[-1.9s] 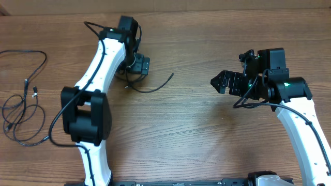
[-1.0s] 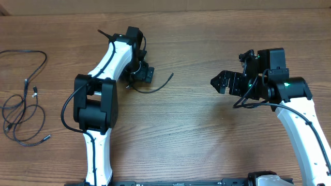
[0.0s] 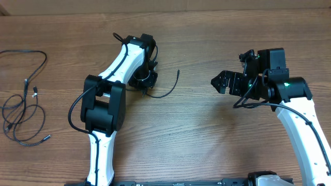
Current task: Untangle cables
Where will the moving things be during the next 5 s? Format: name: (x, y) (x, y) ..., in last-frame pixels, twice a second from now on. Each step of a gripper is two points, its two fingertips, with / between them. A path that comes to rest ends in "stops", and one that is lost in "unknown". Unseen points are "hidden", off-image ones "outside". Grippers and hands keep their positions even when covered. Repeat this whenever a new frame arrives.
short black cable: (150, 85) (148, 85) (96, 81) (68, 89) (47, 100) stops
robot's left gripper: (145, 92)/(145, 92) (136, 77)/(136, 77) (21, 80)/(21, 80) outside outside outside (55, 58)/(81, 46) (92, 95)/(119, 90) (83, 93)/(113, 89) (70, 127)/(104, 124) (73, 140)/(106, 137)
robot's right gripper: (213, 83)/(235, 87) (213, 84)/(235, 88) (213, 84)/(235, 88) (213, 84)/(235, 88) (213, 84)/(235, 88) (213, 84)/(235, 88) (210, 54)/(230, 56) (233, 94)/(260, 99) (242, 93)/(270, 97) (245, 98)/(274, 101) (243, 97)/(272, 101)

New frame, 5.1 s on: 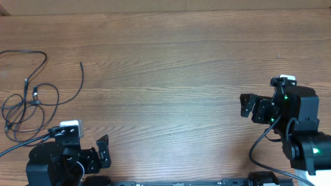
robot's left gripper: (73, 140)/(106, 137) (73, 141)/(106, 137) (73, 141)/(106, 137) (73, 141)/(106, 137) (73, 141)/(106, 137) (73, 141)/(106, 137) (73, 141)/(106, 137) (73, 141)/(106, 137) (73, 141)/(106, 137) (71, 129)/(104, 125) (78, 108)/(107, 105)
robot's right gripper: (242, 97)/(271, 101) (238, 97)/(266, 100) (243, 99)/(272, 102) (246, 88)/(276, 88) (246, 95)/(275, 91) (241, 101)/(268, 97) (234, 105)/(260, 103) stops

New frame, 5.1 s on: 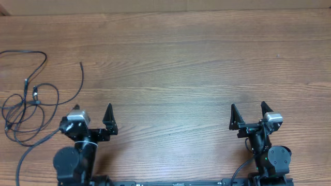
robot's left gripper: (79, 106)/(109, 104) (79, 102)/(110, 103) (90, 108)/(118, 110) stops

